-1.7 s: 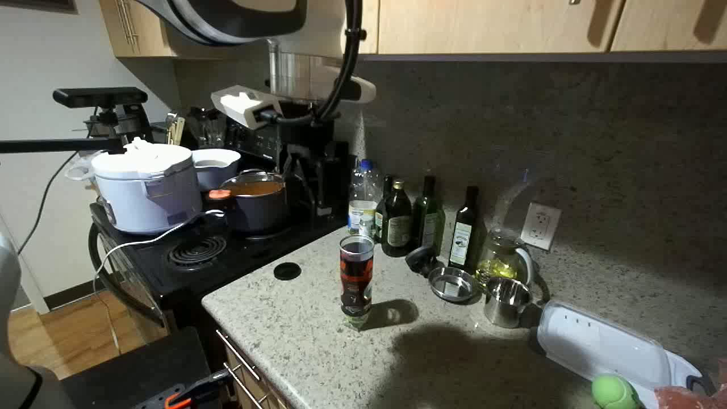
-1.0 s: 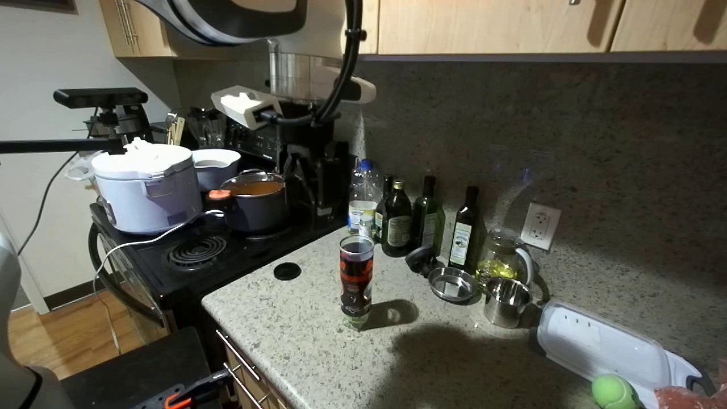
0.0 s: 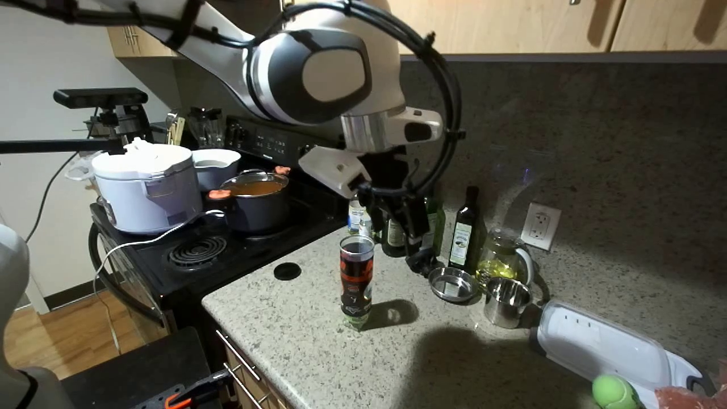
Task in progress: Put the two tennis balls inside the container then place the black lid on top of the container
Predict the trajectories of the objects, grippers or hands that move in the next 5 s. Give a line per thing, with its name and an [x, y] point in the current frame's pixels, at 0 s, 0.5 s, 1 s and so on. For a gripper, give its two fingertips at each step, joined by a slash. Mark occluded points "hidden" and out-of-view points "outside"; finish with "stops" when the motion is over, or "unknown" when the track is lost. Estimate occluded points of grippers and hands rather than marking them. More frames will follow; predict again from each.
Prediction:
gripper: [413, 251]/[380, 230] [472, 283]/[441, 255] [508, 315]/[476, 281] [507, 315]/[475, 282] [520, 312]/[487, 280] [552, 337]/[518, 300] [591, 358]/[554, 318] [618, 386]/[580, 343] outside/[595, 366] outside/[596, 367] outside/[609, 387]

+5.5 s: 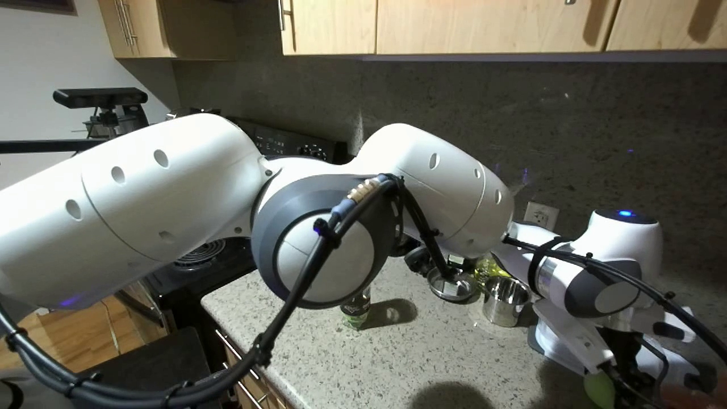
green tennis ball: [604, 389] [578, 386] [548, 376] [511, 369] [487, 368] [459, 359] [447, 346] [444, 345] [431, 335] [394, 327] [359, 309]
gripper: [621, 406]/[592, 376] [595, 404]/[566, 374] [565, 395]/[536, 366] [527, 387]/[499, 358] [502, 386]/[474, 357] [476, 375]/[445, 349] [463, 359]/[430, 335] [462, 359]/[430, 335] [452, 349]/[420, 327] [411, 339]/[381, 320] [374, 317]/[344, 304]

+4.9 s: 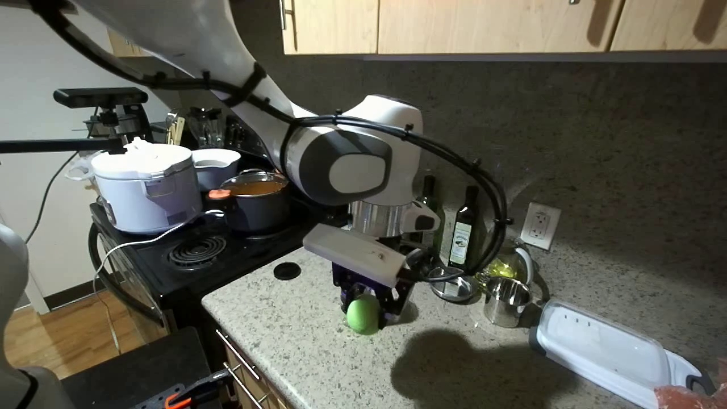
green tennis ball: [363, 316] [346, 290] [339, 268] [346, 244] [355, 229] [358, 226] [357, 228] [356, 231] [356, 233] hidden hidden
gripper: [382, 324]/[352, 310] [363, 297]/[332, 287] [357, 273]/[326, 267] [362, 249]/[332, 245] [372, 230]/[343, 229] [373, 229]/[345, 227] [371, 231]/[344, 229] [371, 233]/[343, 232] stops

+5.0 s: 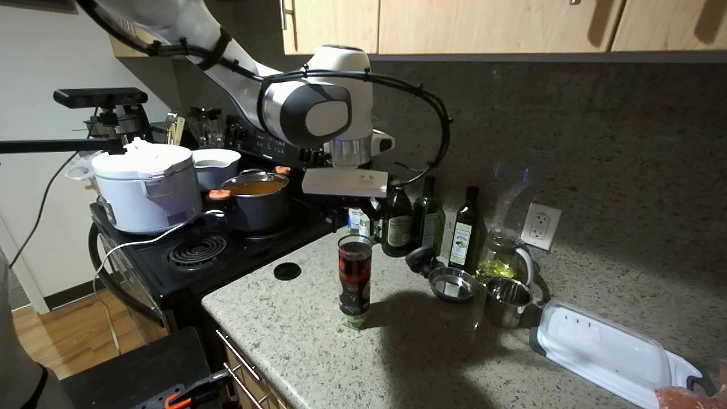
gripper: [372, 232]/[338, 230] [387, 220]/[348, 218] [417, 225]/[376, 220] [437, 256]/[396, 242] [455, 296]/[414, 270] [465, 338]/[425, 301] [484, 376]/[445, 331] [491, 382]/[451, 336] [492, 382]/[452, 336] [514, 386]/[471, 339] [525, 405]/[483, 354]

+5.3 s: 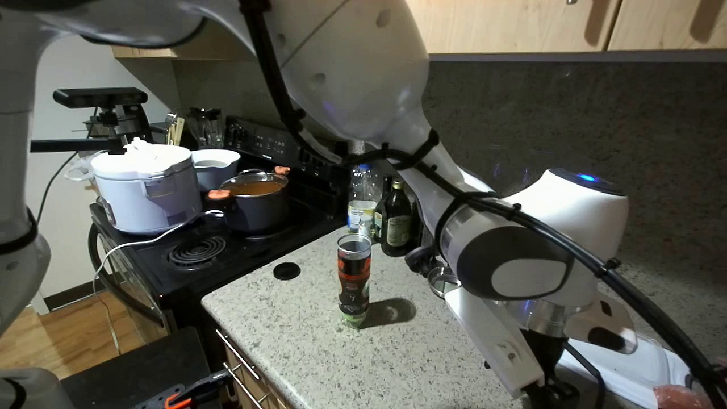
green tennis ball: hidden hidden hidden hidden hidden hidden hidden hidden [498, 361] [485, 353] [471, 345]
gripper: outside/[492, 368] outside/[506, 390] outside/[515, 406] outside outside outside outside/[499, 396] [525, 405]/[499, 369] [509, 383]/[482, 351] [486, 368]/[459, 339] [478, 356]/[449, 329]

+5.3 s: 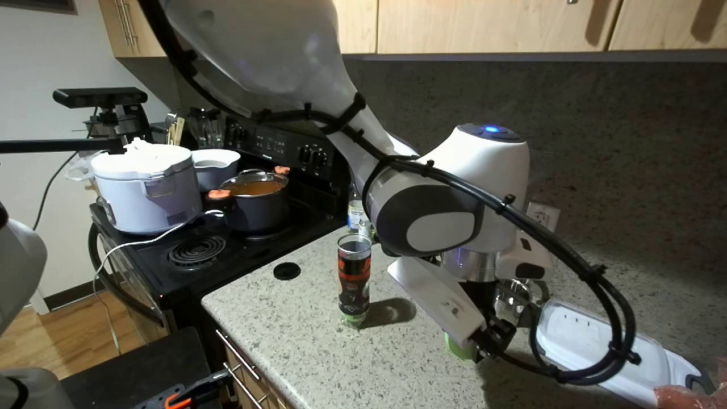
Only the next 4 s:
green tennis ball: [462, 340] [459, 336] [445, 318] [422, 291] [398, 265] [374, 238] [361, 227] [355, 227] [349, 228]
gripper: [478, 357]/[450, 330] [478, 356]/[448, 330] [462, 333]/[432, 314] [436, 303]/[407, 290] [411, 268]/[383, 260] [389, 241]/[362, 238] [368, 225]/[342, 225] [364, 226]/[338, 226] [363, 234]/[337, 232]

